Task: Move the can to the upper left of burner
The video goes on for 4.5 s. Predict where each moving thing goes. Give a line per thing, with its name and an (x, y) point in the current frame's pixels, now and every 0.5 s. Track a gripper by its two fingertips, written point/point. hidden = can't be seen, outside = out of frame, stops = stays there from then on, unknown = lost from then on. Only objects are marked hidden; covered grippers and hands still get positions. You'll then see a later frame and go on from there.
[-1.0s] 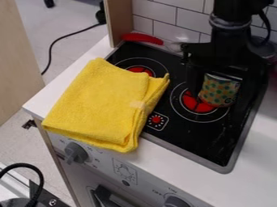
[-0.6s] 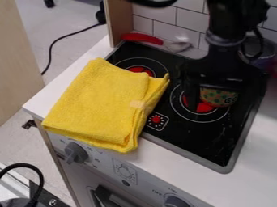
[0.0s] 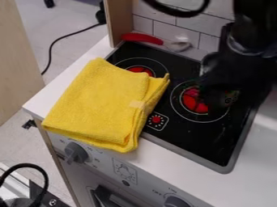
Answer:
peas and carrots can: (219, 80) (219, 80) (215, 78) (208, 76) (194, 70) (182, 63) (170, 54) (166, 53) (162, 52) (159, 51)
black robot gripper: (213, 115)/(248, 105) (225, 108)/(244, 88) (220, 104)/(237, 83) (212, 102)/(231, 82) (195, 94)/(220, 78) (172, 81)/(208, 73) (157, 68)/(194, 64) (154, 67)/(192, 62) (150, 65)/(190, 61) (148, 64)/(188, 61)

